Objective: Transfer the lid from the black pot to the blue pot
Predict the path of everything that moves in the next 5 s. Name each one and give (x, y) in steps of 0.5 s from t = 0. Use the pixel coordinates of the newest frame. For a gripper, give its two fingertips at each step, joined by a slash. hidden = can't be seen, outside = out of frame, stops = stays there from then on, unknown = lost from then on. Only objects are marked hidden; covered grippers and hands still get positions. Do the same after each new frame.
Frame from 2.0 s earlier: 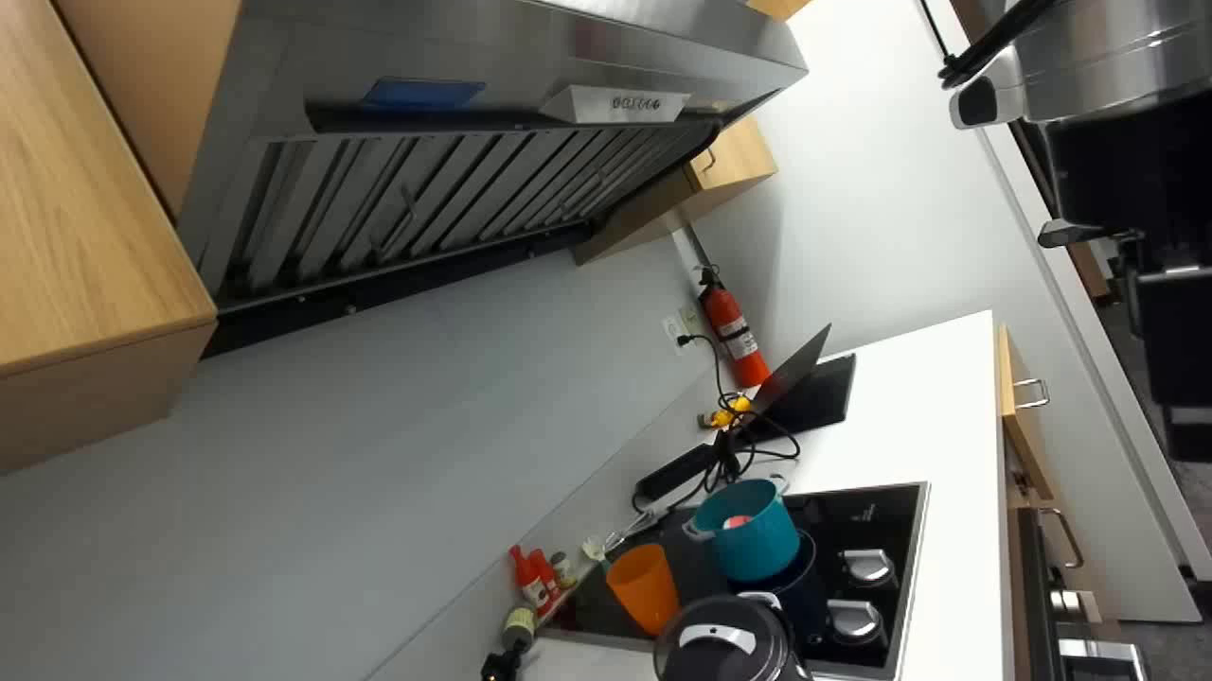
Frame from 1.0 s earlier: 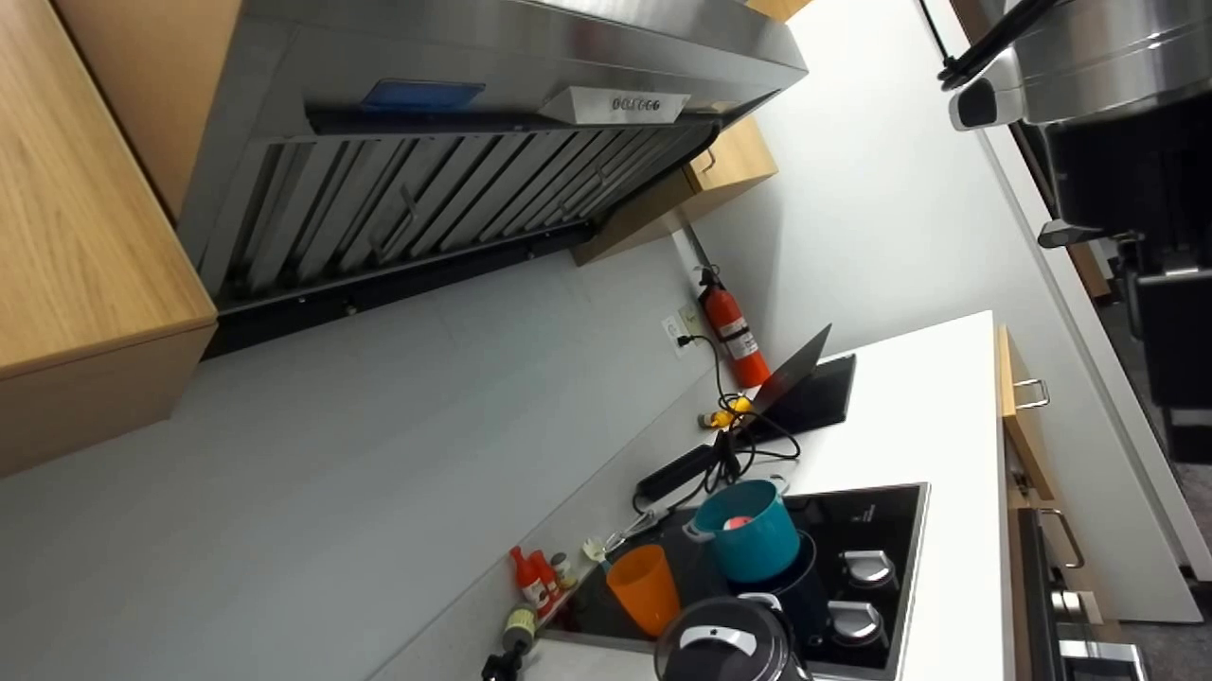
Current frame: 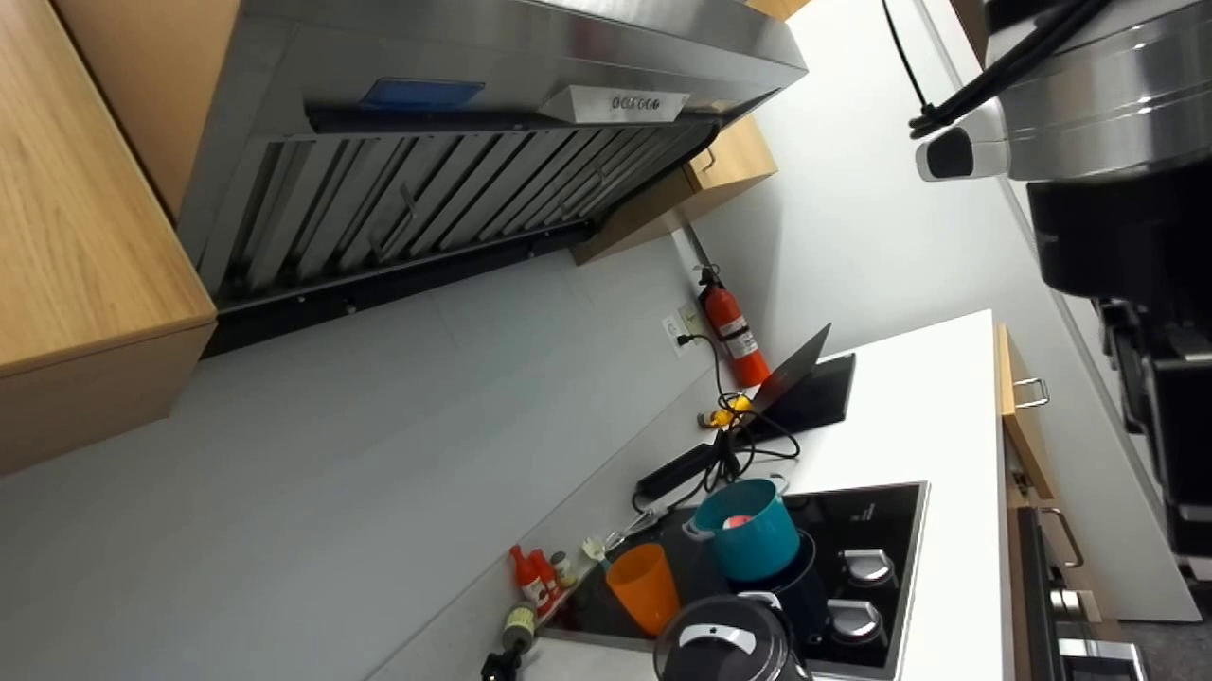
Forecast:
gripper: (1152, 428)/(1202, 540) (1063, 504)/(1101, 631) (1052, 516)/(1087, 645) (992, 518)/(1004, 635) (889, 522)/(871, 617) (812, 545)/(779, 638) (764, 564)/(727, 656) (739, 586)/(700, 677) (724, 603)/outside (703, 634)/(688, 666) (698, 641)/(691, 655)

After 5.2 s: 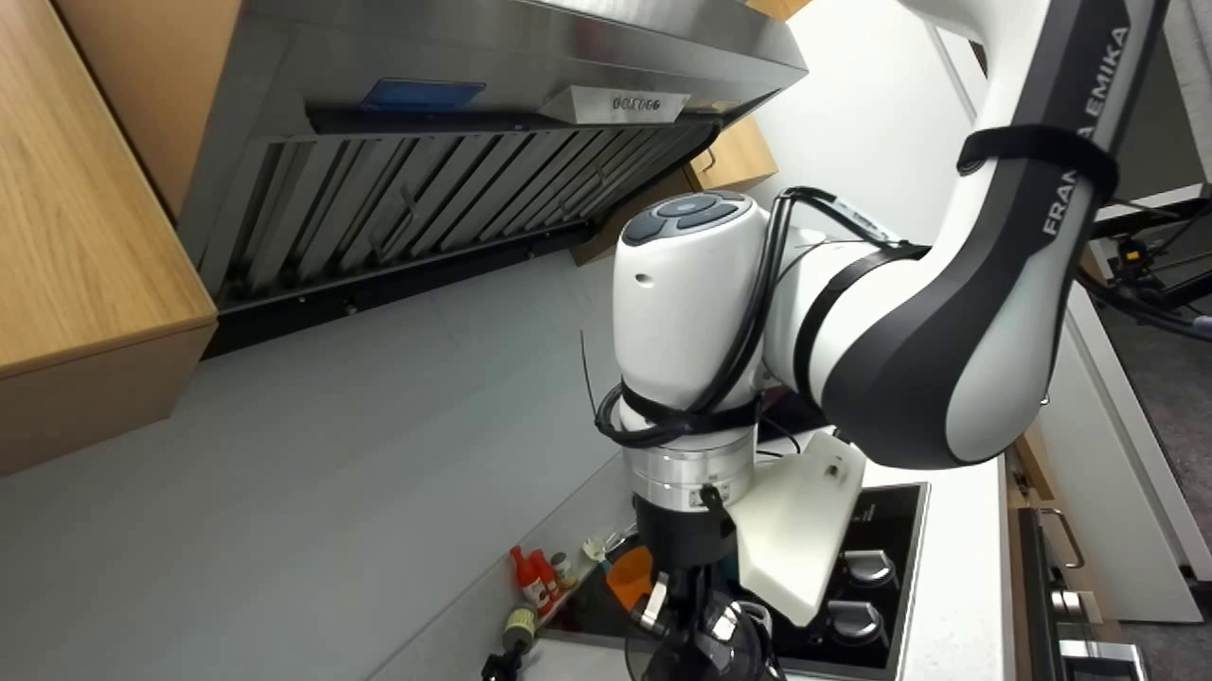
glass pot lid: (695, 649) (684, 589) (712, 549) (709, 533) (707, 518) (705, 503) (705, 503) (714, 510) (728, 516) (722, 502) (718, 493)
gripper: (692, 634)/(685, 647) (683, 572)/(675, 583) (714, 533)/(706, 541) (729, 515)/(719, 521) (716, 502)/(707, 507) (705, 495)/(696, 500) (705, 495)/(696, 500) (706, 496)/(697, 501) (737, 510)/(727, 515) (722, 486)/(713, 490) (717, 479)/(707, 483)

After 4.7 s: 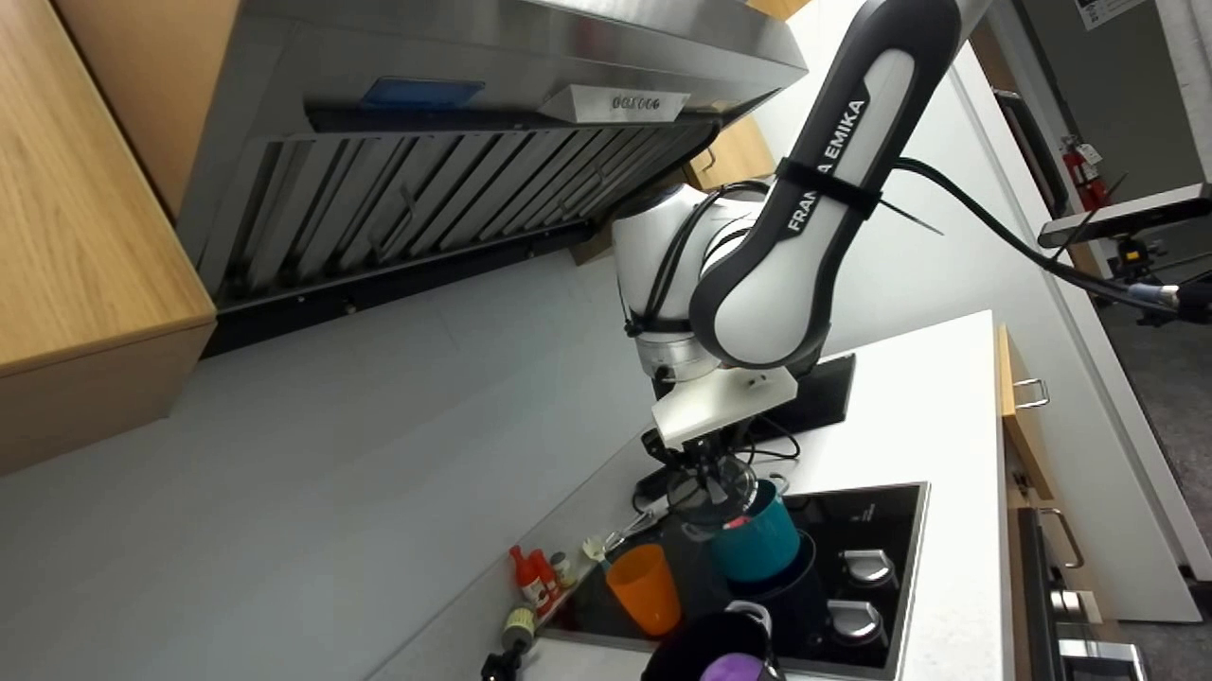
gripper: (715, 480)/(705, 483) (724, 480)/(714, 484) (729, 481)/(720, 485) (736, 484)/(716, 492) (752, 474)/(697, 497) (746, 468)/(683, 494) (754, 480)/(688, 509) (825, 498)/(753, 538) (897, 494)/(825, 547) (946, 463)/(891, 530) (952, 442)/(912, 513)

